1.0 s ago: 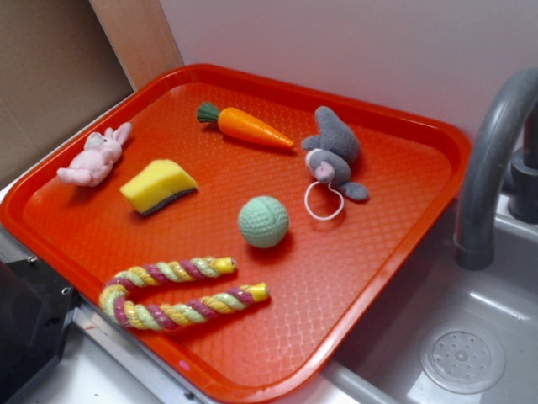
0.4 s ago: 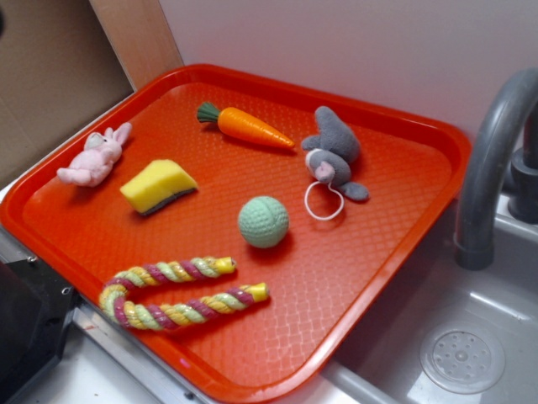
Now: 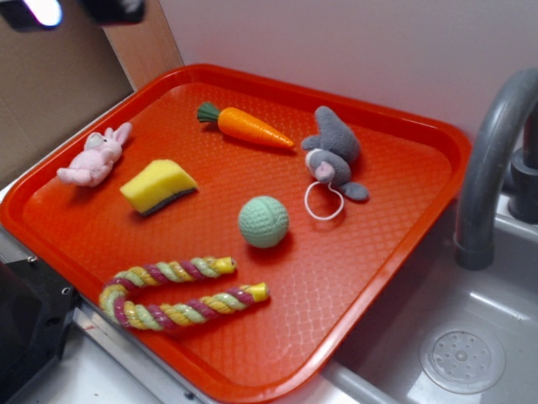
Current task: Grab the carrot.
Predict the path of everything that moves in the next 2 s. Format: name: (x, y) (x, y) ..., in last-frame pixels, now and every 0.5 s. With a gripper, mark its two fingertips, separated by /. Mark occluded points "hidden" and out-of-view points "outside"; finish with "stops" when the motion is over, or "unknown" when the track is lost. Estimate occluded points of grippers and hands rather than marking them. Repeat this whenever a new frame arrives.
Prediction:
robot's right gripper: (63, 23)/(129, 19) (158, 54)/(226, 39) (210, 87)/(270, 64) (221, 125)/(277, 102) (232, 141)/(278, 123)

